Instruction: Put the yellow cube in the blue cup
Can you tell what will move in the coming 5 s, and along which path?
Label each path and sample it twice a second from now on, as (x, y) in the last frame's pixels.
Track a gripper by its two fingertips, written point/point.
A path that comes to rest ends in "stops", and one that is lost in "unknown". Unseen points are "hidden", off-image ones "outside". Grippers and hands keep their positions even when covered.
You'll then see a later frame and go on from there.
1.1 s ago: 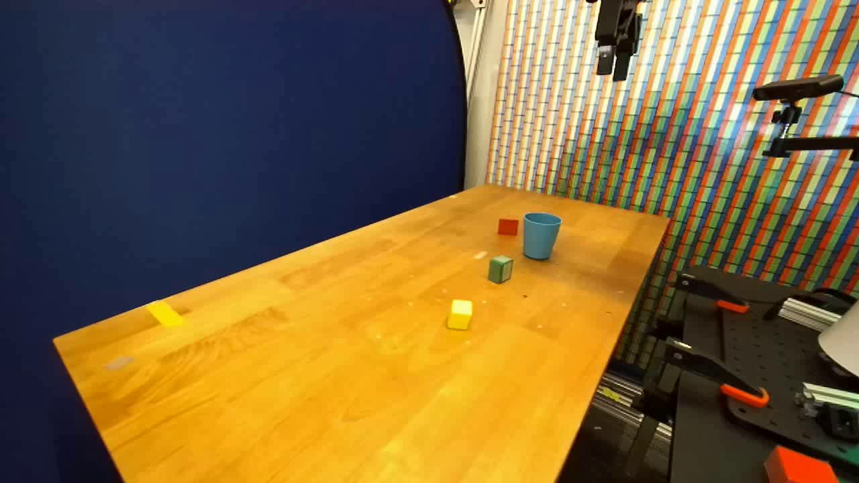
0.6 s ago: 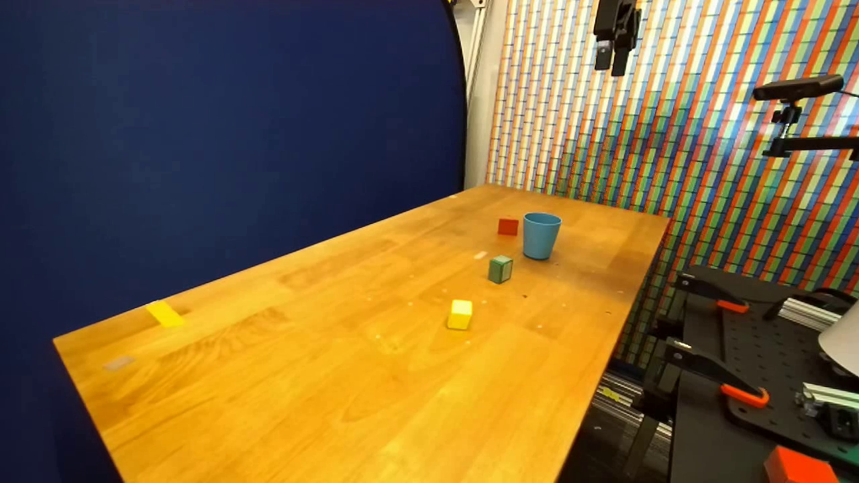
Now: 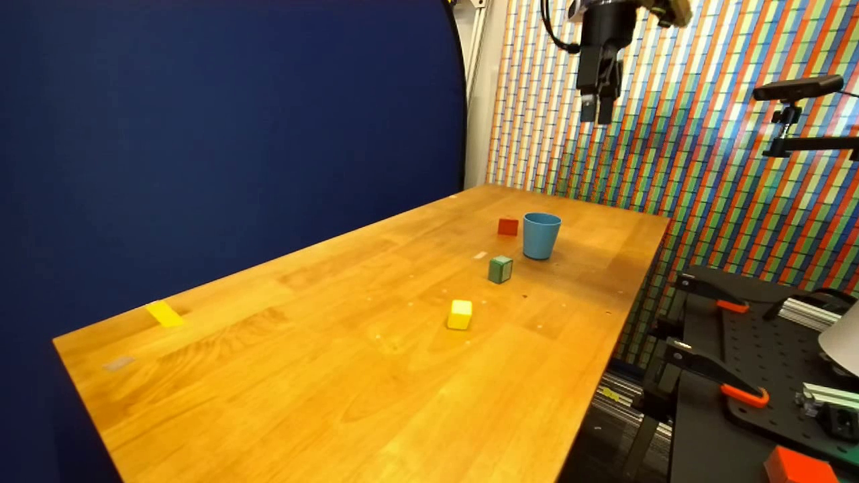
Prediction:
yellow cube: (460, 315) (460, 315) (460, 315) (460, 315) (460, 315) (458, 317) (458, 301) (457, 235) (489, 192) (517, 186) (539, 193)
gripper: (603, 125)/(589, 123) (571, 228)/(560, 235) (534, 287)/(529, 306) (491, 309)/(483, 335) (468, 312)/(459, 341) (454, 318)/(447, 337) (455, 304)/(448, 317) (449, 236)/(440, 246) (487, 183)/(477, 192) (522, 177)/(511, 185) (540, 191)/(527, 198)

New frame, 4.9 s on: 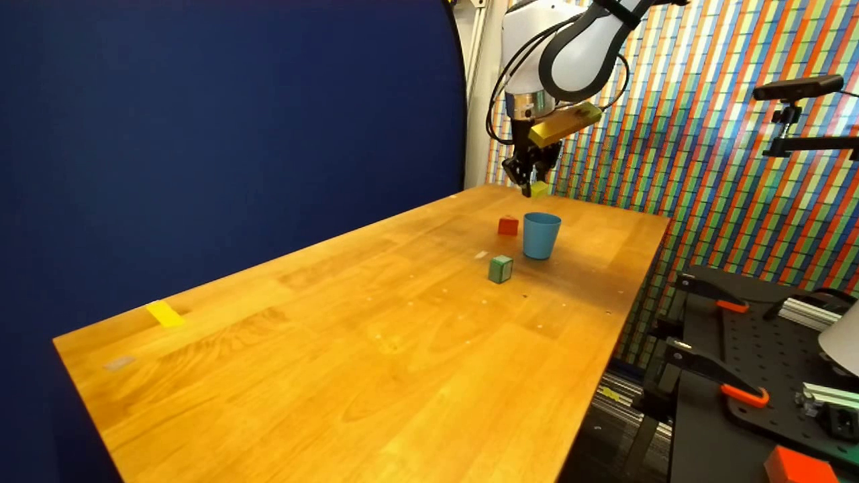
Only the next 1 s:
yellow cube: (538, 190) (540, 209) (542, 228)
gripper: (539, 188)/(527, 195) (543, 206)/(530, 212) (557, 202)/(529, 214)

